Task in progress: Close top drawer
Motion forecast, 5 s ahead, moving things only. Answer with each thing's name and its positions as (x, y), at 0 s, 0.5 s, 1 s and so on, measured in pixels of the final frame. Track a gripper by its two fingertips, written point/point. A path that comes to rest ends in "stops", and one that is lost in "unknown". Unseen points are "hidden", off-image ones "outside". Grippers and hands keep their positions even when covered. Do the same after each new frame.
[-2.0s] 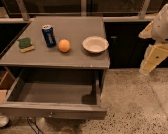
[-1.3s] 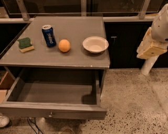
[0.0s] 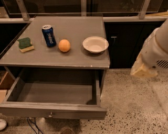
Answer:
robot gripper with yellow fingers: (132, 70)/(132, 74) (125, 81)/(124, 85) (118, 92)/(117, 96) (108, 112)/(108, 116) (101, 126)/(100, 130) (99, 124)/(98, 128) (94, 118)/(93, 122) (90, 117)/(89, 121) (86, 122)/(85, 125) (82, 119)/(81, 123) (76, 110)/(75, 114)

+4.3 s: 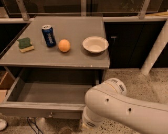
grey wooden drawer: (55, 92) (55, 92) (55, 92) (55, 92) (55, 91) (56, 90) (56, 87) (56, 87) (57, 84) (57, 82) (57, 82)
robot gripper with yellow fingers: (84, 122)/(83, 126) (78, 113)/(77, 117) (78, 113)/(77, 116) (78, 114)/(78, 117) (76, 112)/(76, 115) (74, 110)/(74, 113) (72, 106)/(71, 109) (70, 105)/(70, 108) (67, 99)/(66, 102) (65, 95)/(65, 97) (67, 96)/(66, 98)

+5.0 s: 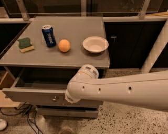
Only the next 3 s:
grey wooden drawer: (57, 82) (58, 80) (58, 78) (59, 76) stops
robot gripper with yellow fingers: (67, 96)/(66, 98) (68, 93)/(68, 96) (70, 90)/(69, 93) (69, 88)/(68, 91) (70, 87)/(69, 90) (69, 86)/(68, 89) (70, 88)/(70, 91)

